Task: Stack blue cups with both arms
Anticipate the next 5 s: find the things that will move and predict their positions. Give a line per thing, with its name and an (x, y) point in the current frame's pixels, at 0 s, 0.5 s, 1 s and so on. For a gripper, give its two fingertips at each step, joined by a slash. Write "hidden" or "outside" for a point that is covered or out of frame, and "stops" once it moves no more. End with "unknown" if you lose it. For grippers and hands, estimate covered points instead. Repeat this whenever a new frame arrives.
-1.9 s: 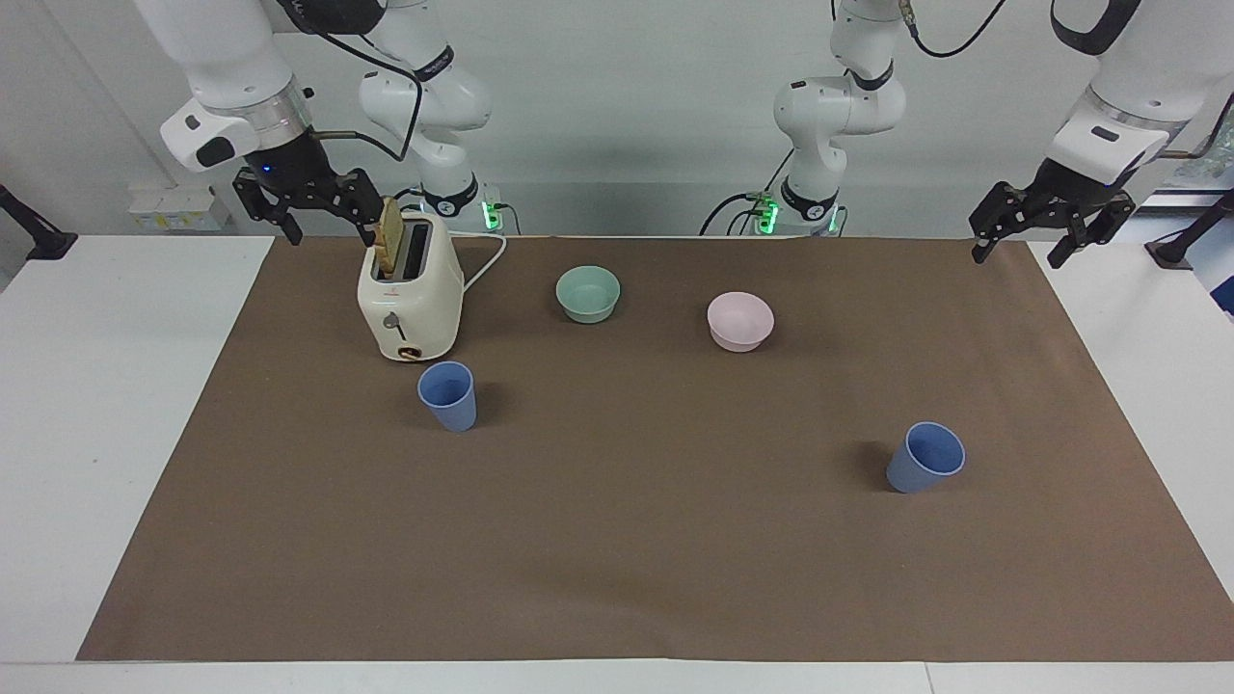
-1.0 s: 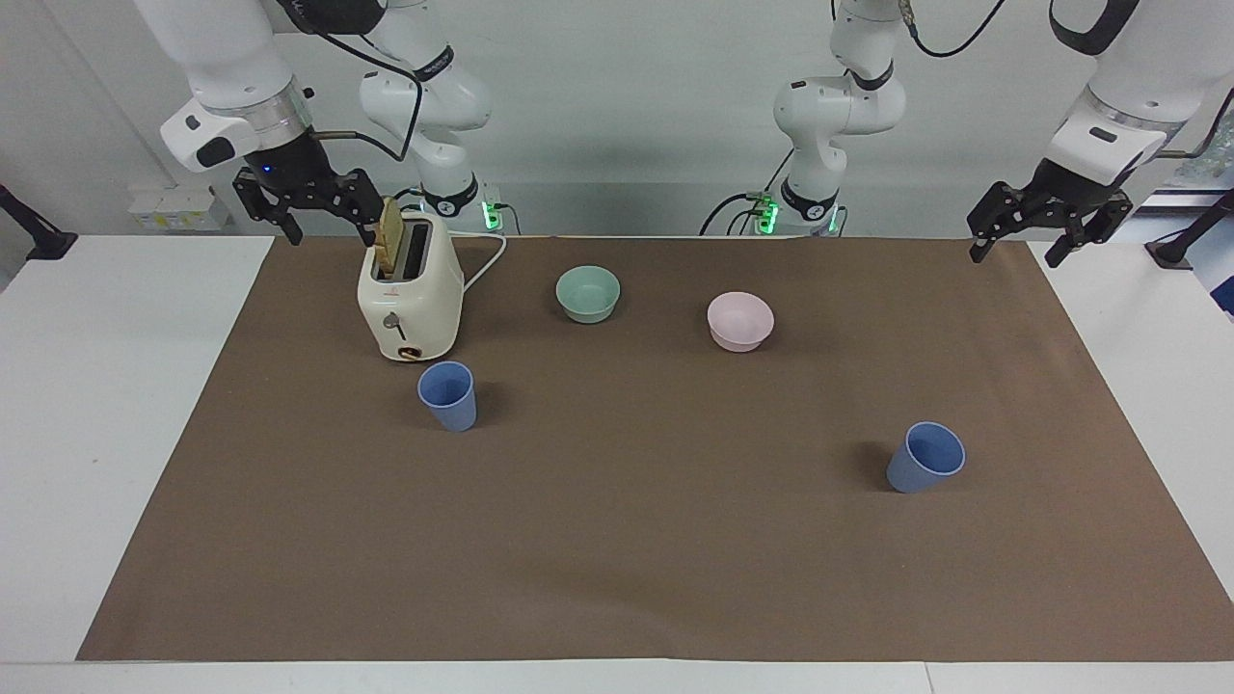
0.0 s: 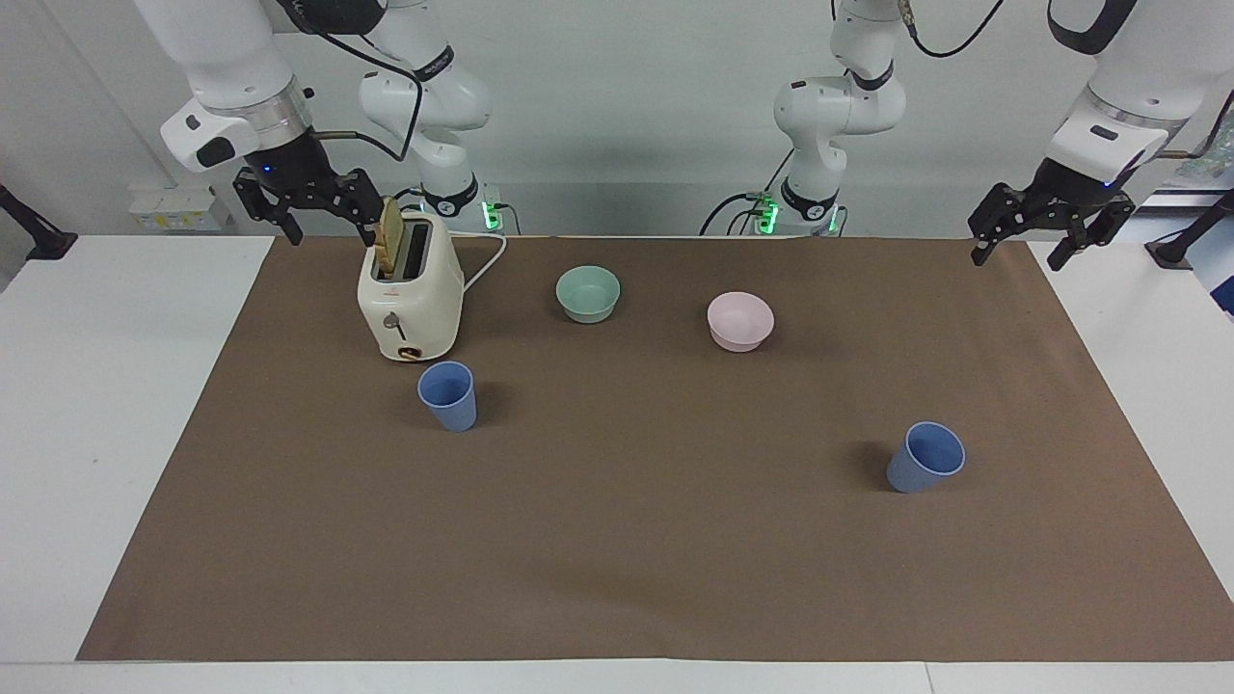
blue cup: (925, 457) (925, 457) (925, 457) (925, 457) (925, 457) (925, 454) (903, 439) (767, 414) (671, 392) stops
left gripper: (295, 243)/(370, 243) (295, 243)/(370, 243) (295, 242)/(370, 243) (296, 241)/(370, 243) (297, 241)/(370, 243) (297, 241)/(370, 243) (297, 241)/(370, 243) (297, 241)/(370, 243) (297, 241)/(370, 243) (301, 251)/(374, 251) (323, 292)/(393, 288)
right gripper: (978, 264)/(1055, 270) (971, 316)/(1046, 321) (954, 399)/(1025, 404) (946, 450)/(994, 455) (949, 456)/(969, 458) (950, 452)/(959, 454) (928, 435)/(936, 437) (790, 410)/(798, 412) (692, 388)/(700, 390) (688, 380)/(733, 388) (757, 344)/(822, 352)

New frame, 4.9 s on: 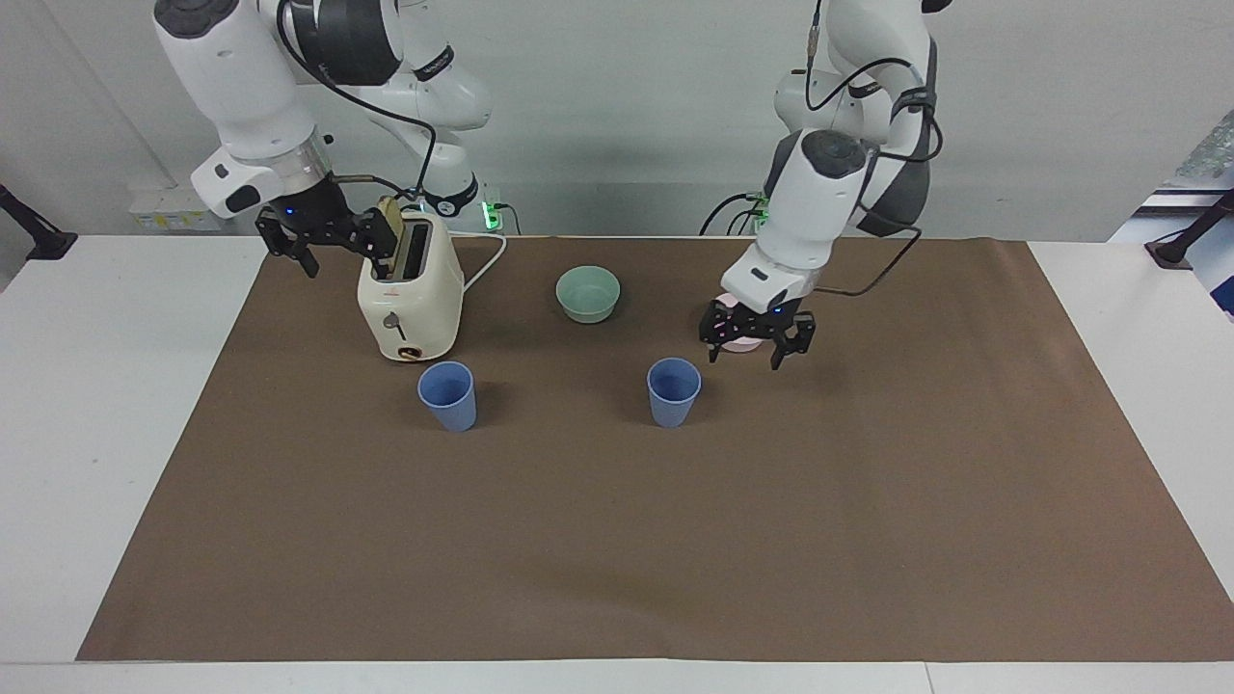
blue cup: (447, 395) (447, 395) (447, 395) (448, 395) (449, 395) (448, 383) (484, 366) (578, 342) (643, 343) (670, 355) (677, 362)
left gripper: (312, 276)/(384, 272) (350, 331)/(416, 328) (386, 379)/(444, 377) (412, 396)/(444, 391) (424, 395)/(437, 390) (425, 382)/(433, 378) (458, 361)/(467, 357) (552, 332)/(562, 328) (616, 330)/(626, 327) (643, 343)/(652, 339) (651, 351)/(661, 347)
right gripper: (712, 360)/(775, 368) (869, 305)/(936, 312) (997, 257)/(1069, 265) (990, 253)/(1065, 259) stops

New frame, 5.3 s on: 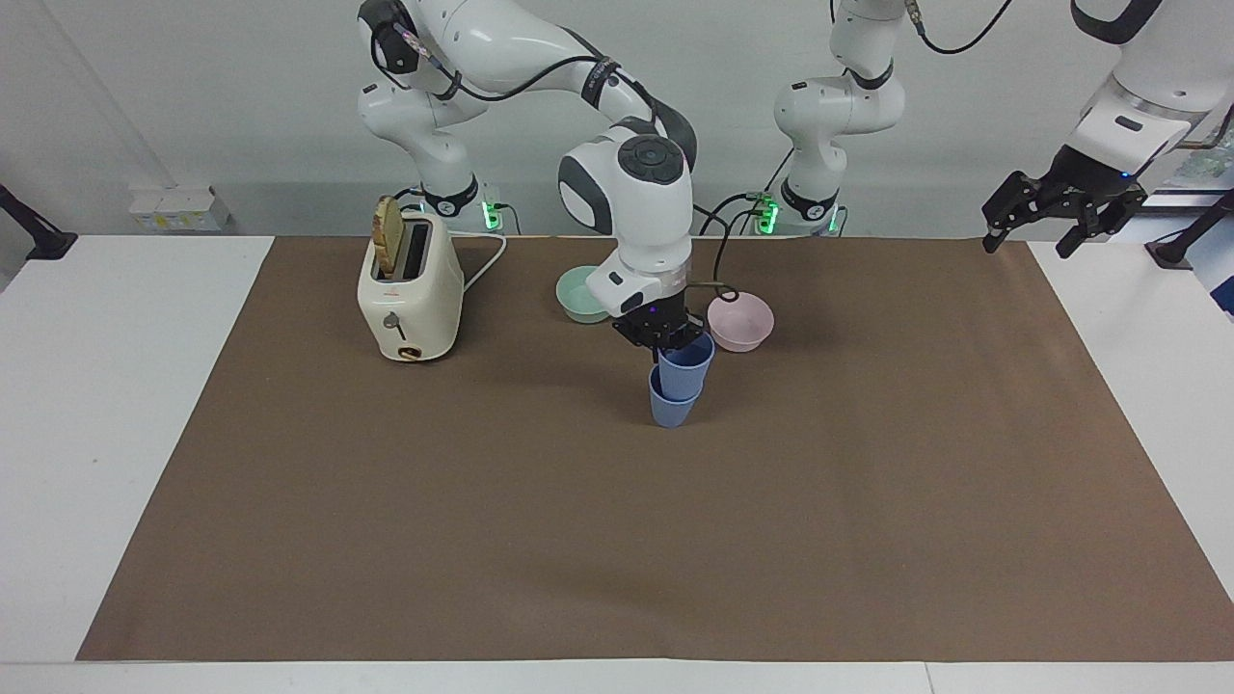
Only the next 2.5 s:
left gripper: (657, 357)/(667, 353) (652, 363)/(663, 361) (641, 372)/(666, 372) (611, 355)/(675, 363) (476, 286)/(552, 295) (312, 231)/(393, 229)

